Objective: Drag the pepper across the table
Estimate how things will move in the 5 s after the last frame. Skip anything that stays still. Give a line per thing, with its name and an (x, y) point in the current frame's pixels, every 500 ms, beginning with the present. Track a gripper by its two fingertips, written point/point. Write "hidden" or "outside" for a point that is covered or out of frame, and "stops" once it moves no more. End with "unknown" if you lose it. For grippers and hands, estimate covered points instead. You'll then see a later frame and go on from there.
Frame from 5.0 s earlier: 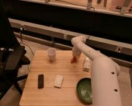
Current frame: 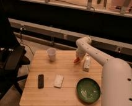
white pepper container: (87, 64) (87, 64) (87, 64) (87, 64) (87, 64) (87, 64) (88, 64) (89, 64) stops
robot's right gripper: (79, 60)/(79, 60) (79, 60)/(79, 60) (79, 60)/(78, 60) (79, 60)/(78, 60) (79, 62)/(79, 61) (80, 65)/(80, 65) (81, 68)/(81, 67) (82, 67)/(81, 67) (83, 68)/(82, 68) (82, 66)/(82, 66) (83, 67)/(83, 66)

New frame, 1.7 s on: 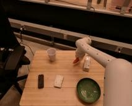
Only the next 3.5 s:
white pepper container: (87, 64) (87, 64) (88, 64) (89, 64) (90, 64) stops
robot's right gripper: (78, 61)/(78, 60) (80, 63)/(79, 63) (80, 66)/(80, 66) (82, 69)/(81, 68) (82, 67)/(81, 66) (83, 68)/(82, 67) (83, 67)/(82, 66) (83, 67)/(82, 66)

